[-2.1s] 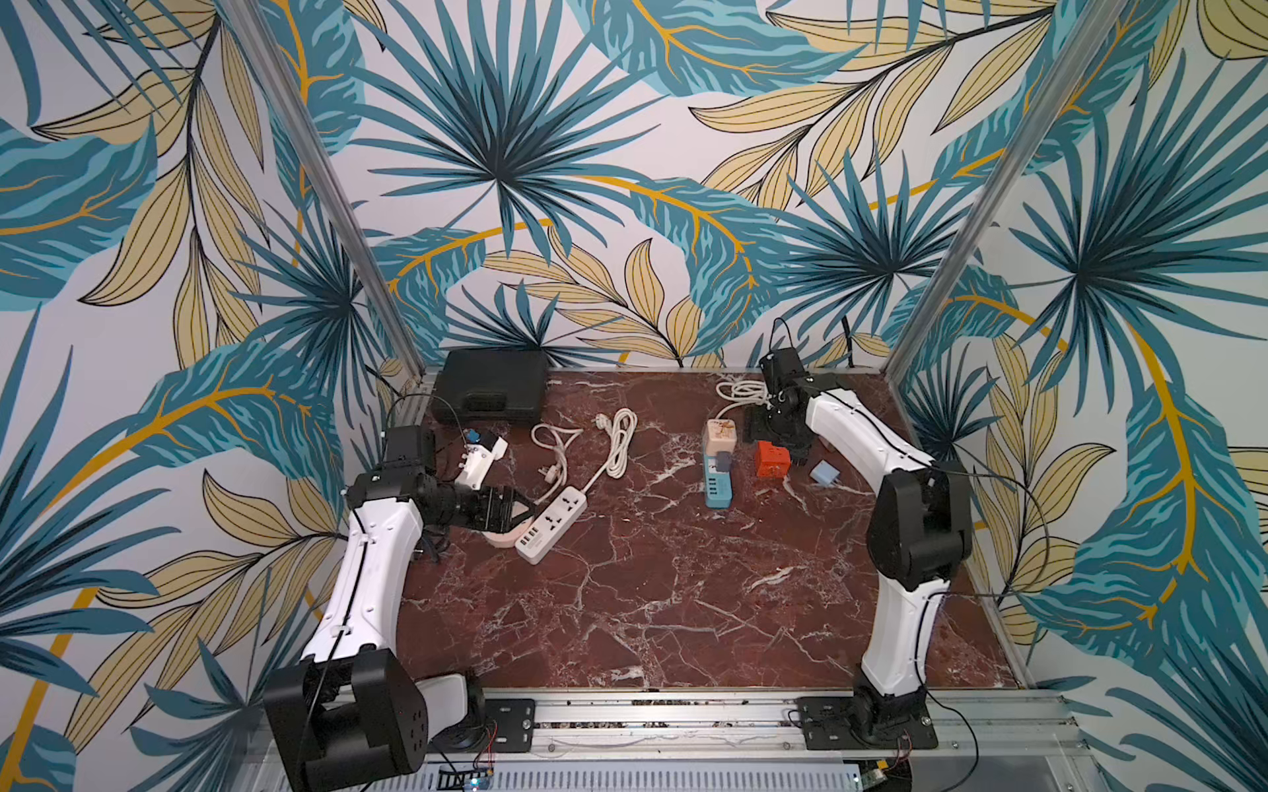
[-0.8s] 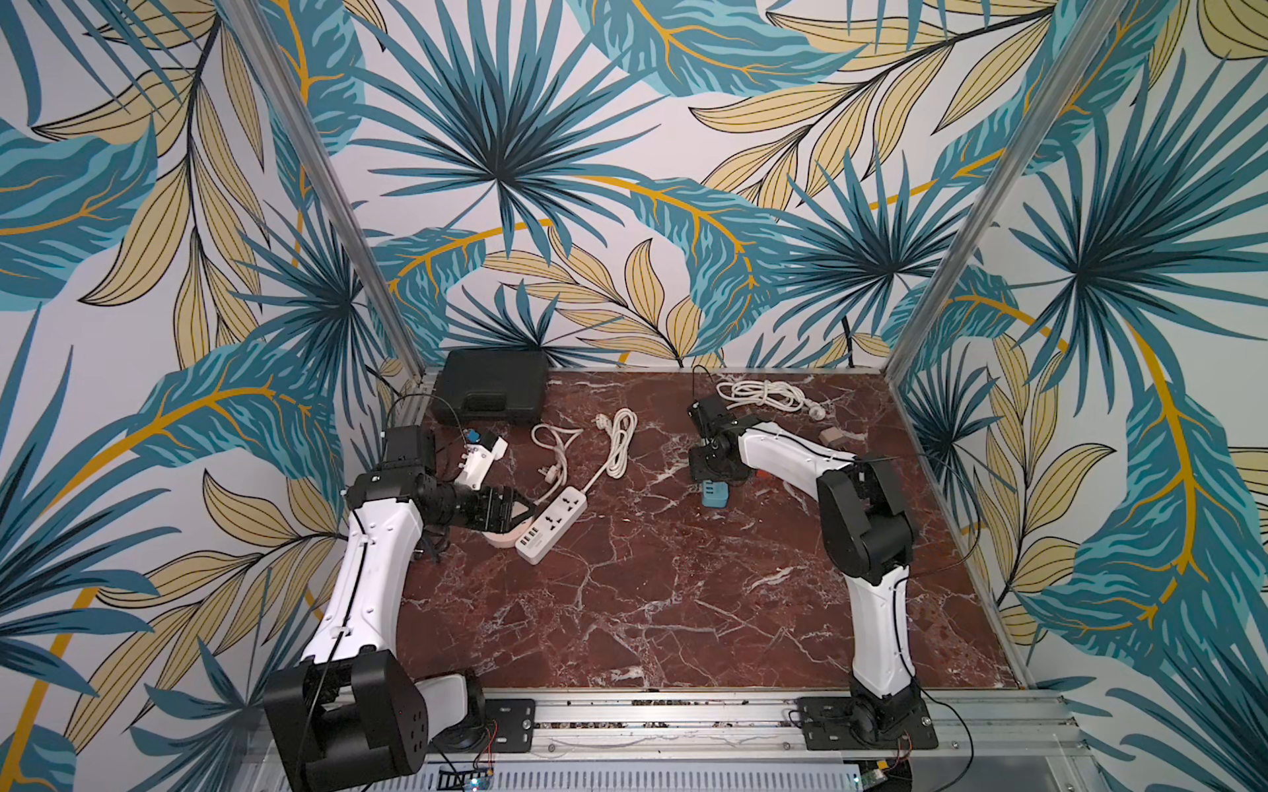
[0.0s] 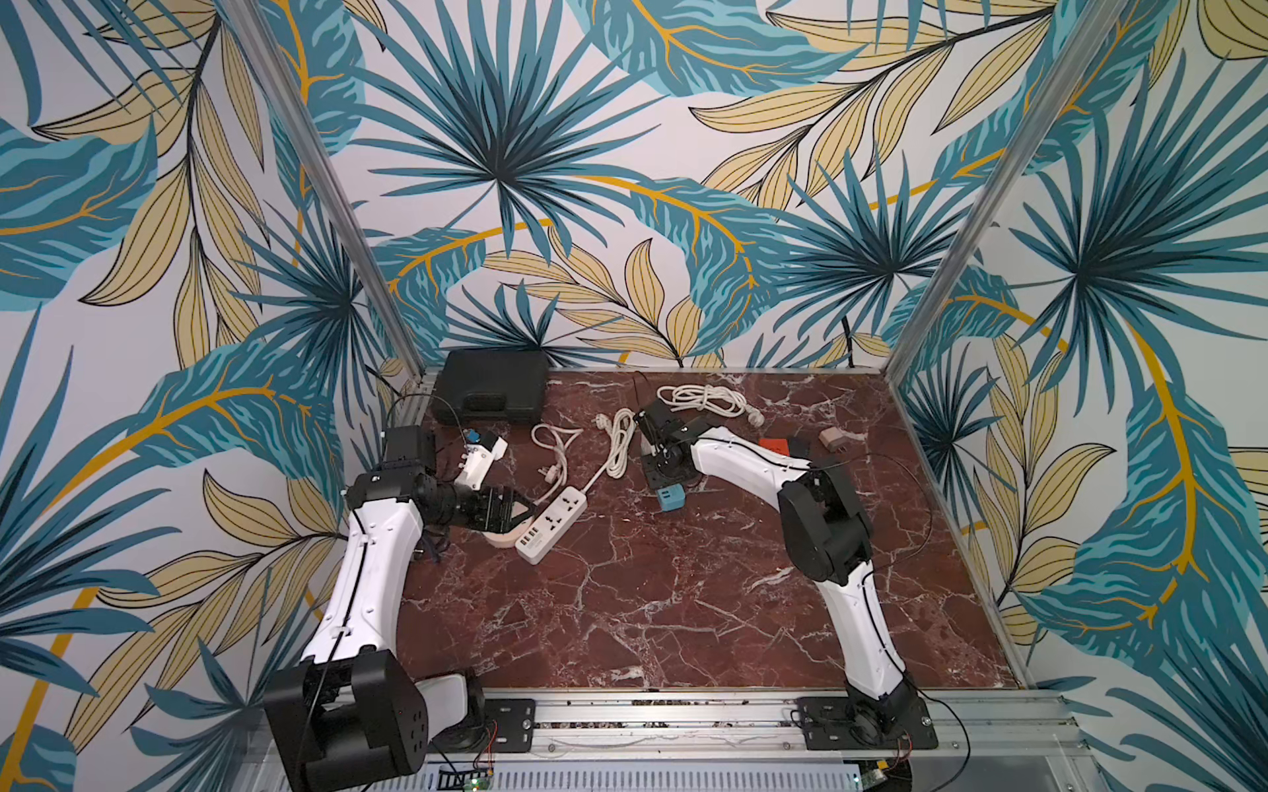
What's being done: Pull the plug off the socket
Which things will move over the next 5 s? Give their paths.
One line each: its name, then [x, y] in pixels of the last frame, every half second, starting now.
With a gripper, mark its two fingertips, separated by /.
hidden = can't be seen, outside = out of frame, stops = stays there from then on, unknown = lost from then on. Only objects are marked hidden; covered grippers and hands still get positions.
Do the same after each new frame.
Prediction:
blue power strip: [664, 477] [659, 521] [647, 549] stops
robot's left gripper: [501, 503]/[533, 509] [501, 503]/[533, 509] [501, 503]/[533, 509] [527, 508]/[541, 513] [600, 495]/[601, 496] [642, 501]/[643, 502] stops
robot's right gripper: [651, 479]/[674, 471] [656, 519]/[680, 511] [624, 561]/[659, 546] [626, 535]/[667, 520] [658, 526]/[696, 516] [682, 534]/[720, 529] [671, 531]/[709, 526] [643, 531]/[674, 525] [634, 532]/[662, 527] stops

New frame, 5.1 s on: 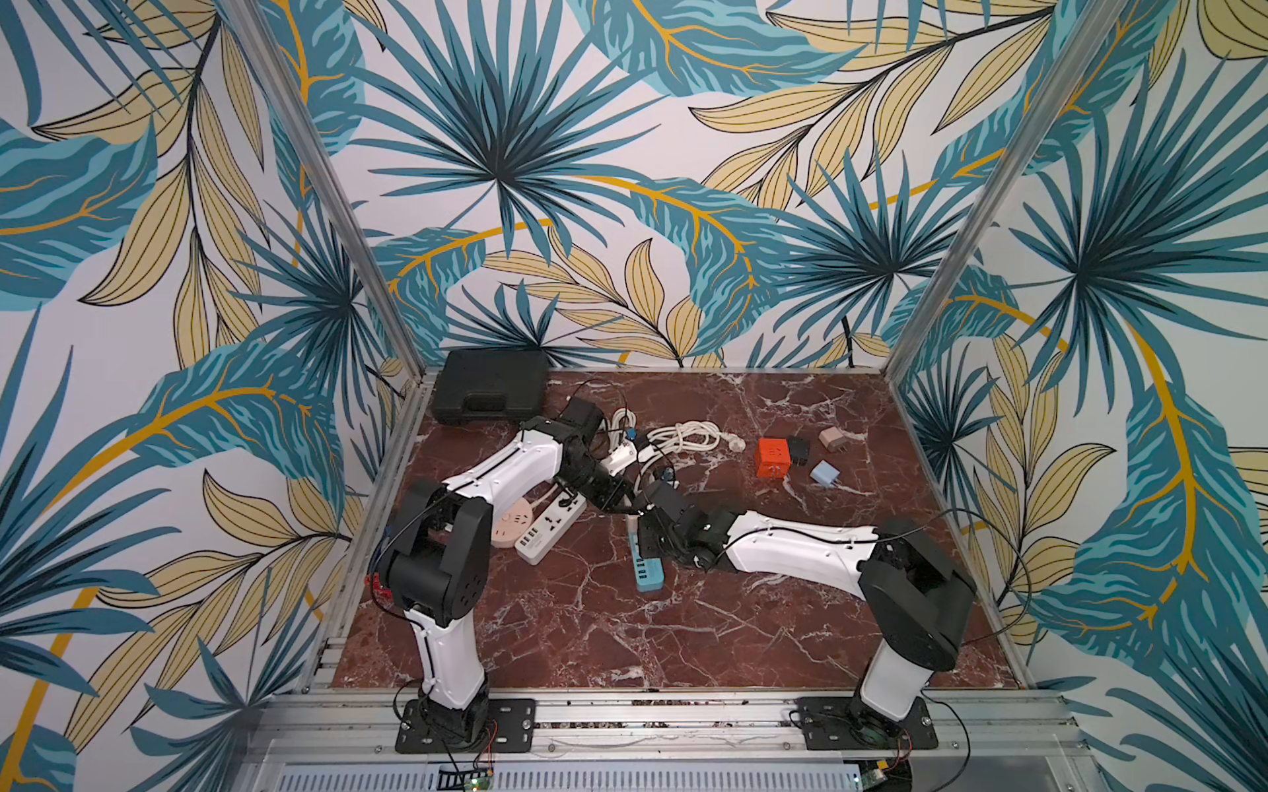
robot's left gripper: [637, 510]/[637, 510] [637, 510]/[637, 510] [637, 510]/[637, 511] [637, 510]/[637, 511] [637, 510]/[637, 511] [637, 510]/[637, 511] [637, 510]/[637, 511] [637, 510]/[637, 511] [637, 511]/[637, 512] [624, 492]/[624, 492] [565, 524]/[566, 524]
robot's right gripper: [639, 533]/[663, 530] [641, 534]/[657, 533] [644, 537]/[659, 535] [638, 531]/[654, 529] [661, 522]/[678, 521] [753, 503]/[770, 506] [775, 508]/[792, 508] [765, 502]/[786, 500] [753, 490]/[779, 490] [697, 477]/[719, 468] [640, 494]/[654, 473]

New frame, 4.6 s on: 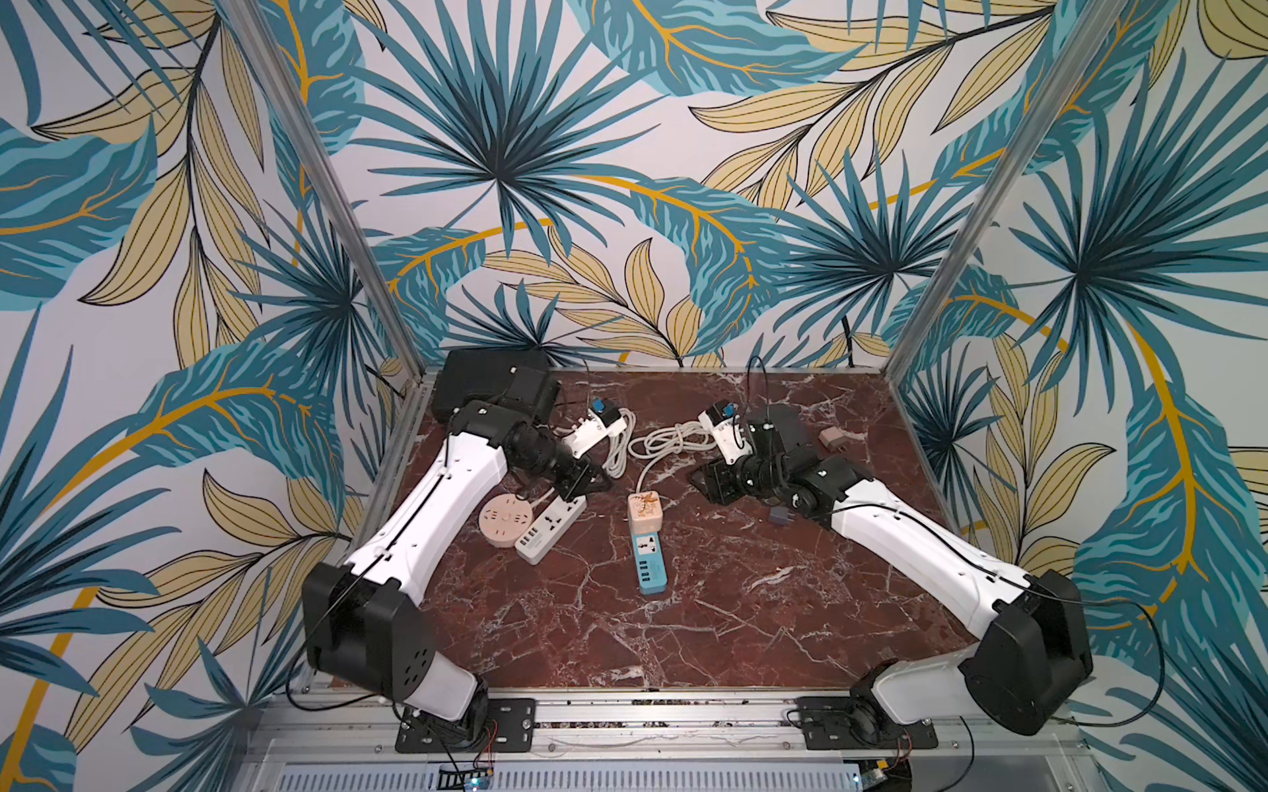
blue power strip: [648, 554] [648, 554] [648, 554] [648, 554] [646, 551] [638, 549] [621, 550] [607, 545] stops
robot's left gripper: [610, 485]/[611, 486] [564, 528]/[565, 528] [567, 527]/[567, 527] [567, 527]/[568, 527] [568, 527]/[568, 527] [568, 527]/[568, 527] [568, 530]/[568, 531] [575, 544]/[576, 544] [580, 553]/[580, 554] stops
robot's right gripper: [687, 477]/[707, 467] [634, 507]/[647, 483] [651, 537]/[652, 493] [643, 529]/[642, 484] [640, 527]/[640, 485] [635, 528]/[639, 496] [626, 527]/[635, 501] [617, 525]/[635, 501] stops

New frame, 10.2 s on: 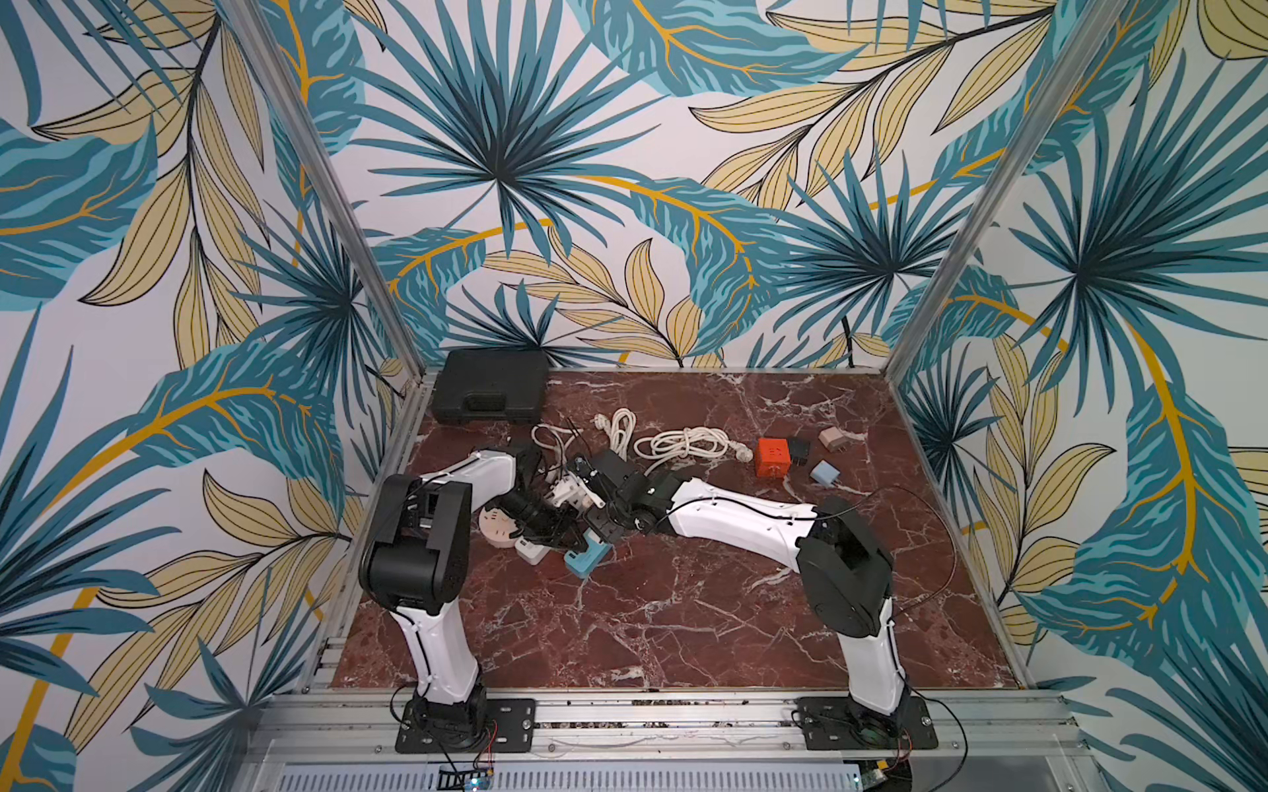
robot's left gripper: [584, 548]/[584, 548] [583, 544]/[584, 544] [583, 521]/[583, 521] [554, 516]/[574, 533] [547, 525]/[572, 544] stops
robot's right gripper: [593, 519]/[615, 496] [622, 490]/[649, 473] [702, 478]/[733, 470] [784, 478]/[818, 480] [779, 463]/[807, 476] [827, 453]/[851, 474] [862, 458]/[885, 482] [854, 448]/[877, 471] [844, 439]/[867, 460] [871, 444]/[894, 466] [867, 453]/[890, 474]

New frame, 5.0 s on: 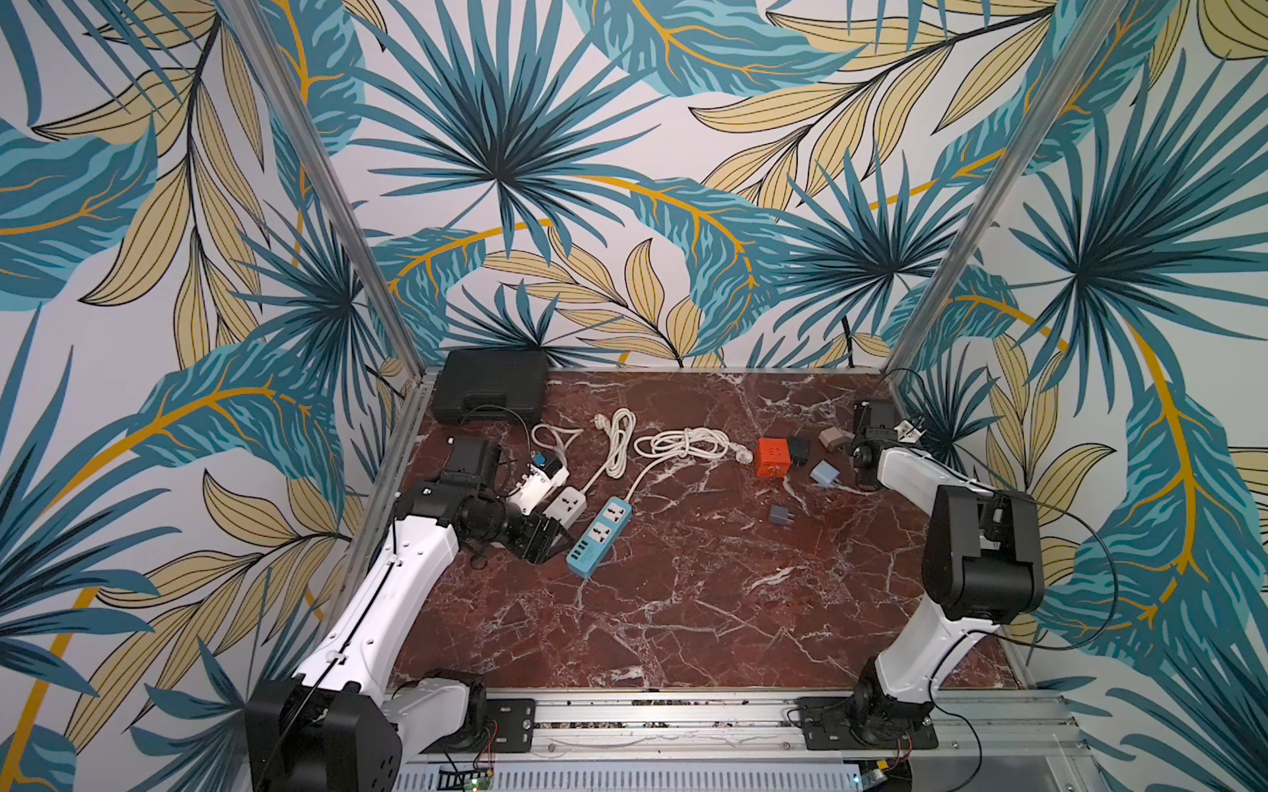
robot's left gripper: [546, 522]/[572, 541] [546, 522]/[572, 541] [546, 522]/[572, 541] [546, 522]/[572, 541] [546, 523]/[572, 542] [546, 522]/[571, 541] [531, 507]/[570, 530] [495, 487]/[542, 499] [490, 480]/[537, 488] [474, 469]/[524, 471] [472, 471]/[522, 472]
robot's right gripper: [867, 452]/[890, 474] [867, 460]/[894, 485] [860, 452]/[896, 487] [833, 458]/[868, 487] [816, 470]/[846, 498] [844, 455]/[873, 487] [834, 449]/[878, 475] [807, 482]/[854, 493] [813, 477]/[861, 488] [796, 477]/[842, 481] [781, 488]/[825, 486]

